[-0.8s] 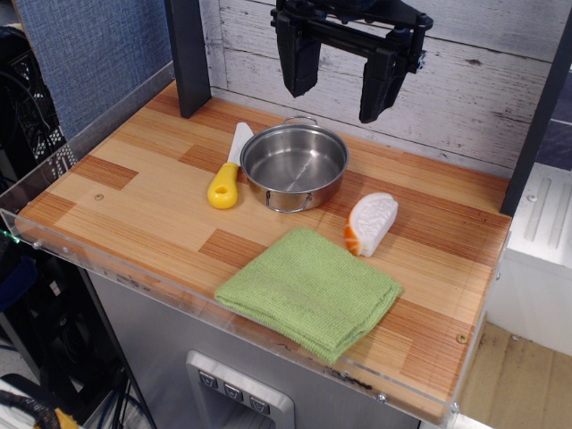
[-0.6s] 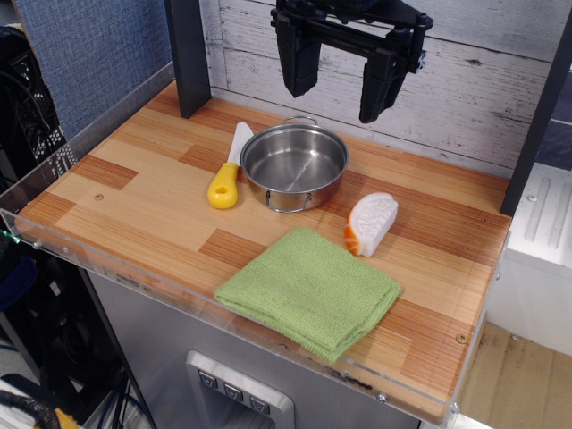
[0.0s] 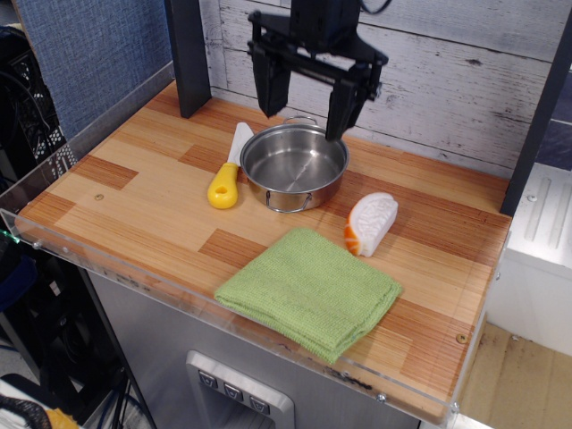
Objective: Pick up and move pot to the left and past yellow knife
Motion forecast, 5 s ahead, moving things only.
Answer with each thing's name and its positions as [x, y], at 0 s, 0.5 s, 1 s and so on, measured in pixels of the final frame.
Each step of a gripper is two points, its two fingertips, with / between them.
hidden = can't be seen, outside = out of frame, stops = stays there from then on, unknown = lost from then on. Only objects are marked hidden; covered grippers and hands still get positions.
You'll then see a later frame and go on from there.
steel pot: [294, 166] [294, 166] [294, 166] [294, 166] [300, 160] [301, 138] [272, 118] [218, 174] [115, 189] [90, 181] [105, 177]
black robot gripper: [272, 115]/[334, 139] [294, 153]/[352, 179] [306, 170]/[359, 197] [309, 179]/[358, 205] [325, 179]/[354, 195] [339, 164]/[349, 170] [316, 151]/[328, 159] [259, 207]/[271, 213] [159, 212]/[172, 217] [133, 198]/[146, 202] [143, 194]/[156, 198]

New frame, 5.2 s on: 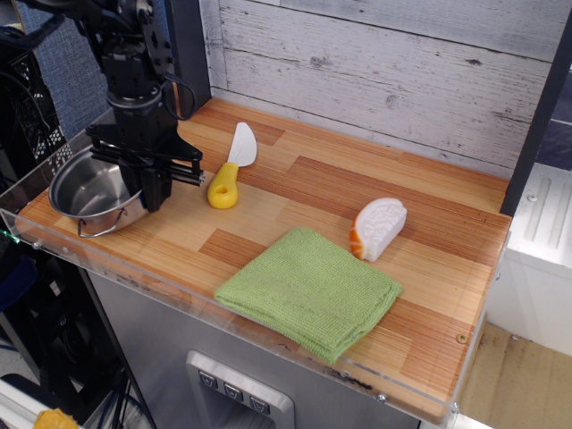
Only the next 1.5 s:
steel pot: [102, 188] [110, 188] [115, 189] [115, 189]
black robot gripper: [140, 206]/[153, 211] [140, 165]/[175, 174] [164, 125]/[216, 138] [225, 83]/[285, 106]

